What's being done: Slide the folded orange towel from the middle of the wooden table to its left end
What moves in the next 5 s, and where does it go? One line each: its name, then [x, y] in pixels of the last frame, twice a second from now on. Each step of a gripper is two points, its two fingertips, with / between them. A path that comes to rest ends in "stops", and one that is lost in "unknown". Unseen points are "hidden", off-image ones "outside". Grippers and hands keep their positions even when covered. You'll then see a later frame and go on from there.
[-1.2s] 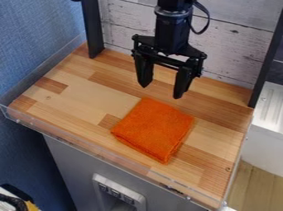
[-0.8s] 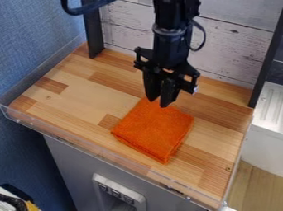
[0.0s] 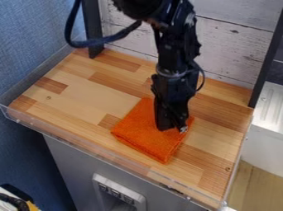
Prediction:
folded orange towel: [153, 129] [153, 129] [136, 118] [104, 101] [76, 87] [65, 82] stops
black robot gripper: [160, 128]/[162, 130] [161, 139]/[162, 142] [143, 128]/[144, 131] [111, 109]/[113, 111] [85, 92]/[87, 95] [73, 84]/[78, 86] [78, 79]/[94, 83] [110, 81]/[137, 88] [143, 91]/[176, 101] [162, 97]/[197, 107] [170, 97]/[206, 108]

